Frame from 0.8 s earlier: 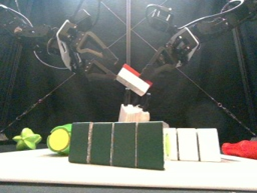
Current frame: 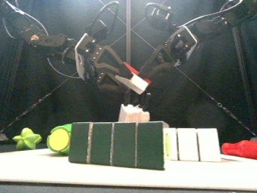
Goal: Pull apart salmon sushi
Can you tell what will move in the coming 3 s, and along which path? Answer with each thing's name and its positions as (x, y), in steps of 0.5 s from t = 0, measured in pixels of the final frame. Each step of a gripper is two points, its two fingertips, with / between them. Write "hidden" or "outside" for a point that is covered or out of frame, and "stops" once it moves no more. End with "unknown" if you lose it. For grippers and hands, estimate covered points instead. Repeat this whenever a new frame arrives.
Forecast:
red salmon slice: (137, 74) (136, 75) (136, 75) (135, 75) (136, 75) (138, 78) (140, 79)
white sushi rice block: (132, 80) (131, 80) (130, 80) (130, 80) (129, 80) (124, 83) (121, 85)
robot's left gripper: (130, 85)/(133, 74) (131, 85)/(134, 76) (129, 84)/(132, 75) (127, 83)/(130, 74) (126, 84)/(128, 76) (124, 83)/(126, 75) (119, 85)/(120, 77)
robot's right gripper: (142, 69)/(139, 74) (142, 69)/(139, 74) (142, 69)/(139, 74) (143, 69)/(140, 75) (143, 70)/(140, 75) (144, 70)/(141, 75) (147, 71)/(144, 75)

